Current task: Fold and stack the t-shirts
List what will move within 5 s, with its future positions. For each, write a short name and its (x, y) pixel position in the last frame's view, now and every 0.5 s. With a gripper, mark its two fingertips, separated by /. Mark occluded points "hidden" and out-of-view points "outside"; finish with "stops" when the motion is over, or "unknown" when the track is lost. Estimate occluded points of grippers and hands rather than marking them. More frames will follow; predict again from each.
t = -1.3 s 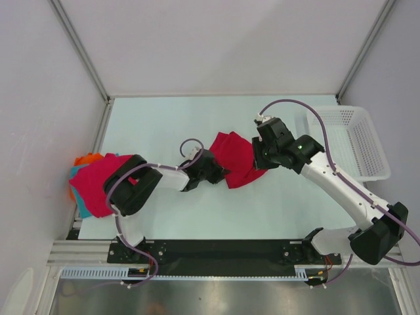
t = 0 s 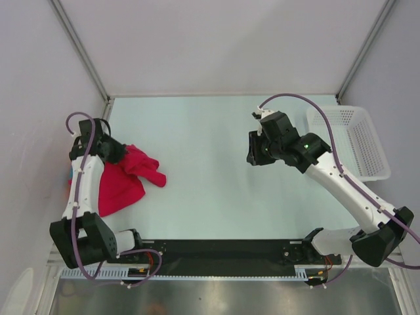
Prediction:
red t-shirt: (136, 163) (132, 153) (123, 155) (110, 164) (106, 169) (105, 173) stops
robot's left gripper: (126, 153)/(126, 153) (126, 133)/(126, 133) (103, 145)/(103, 145) (99, 165)/(99, 165) (94, 176)/(94, 176) (83, 188)/(88, 172) (91, 177)/(97, 158) (94, 175)/(101, 157) (83, 185)/(92, 166) (80, 180)/(89, 161) (131, 111)/(149, 107)
robot's right gripper: (248, 159)/(253, 158) (245, 153)/(250, 152) (245, 154)/(250, 153) (243, 155)/(248, 154) (241, 156)/(246, 155) (240, 157)/(245, 156) (241, 160)/(246, 159) (239, 162)/(244, 161) (225, 161)/(229, 160) (215, 160)/(219, 159) (217, 152)/(222, 151)

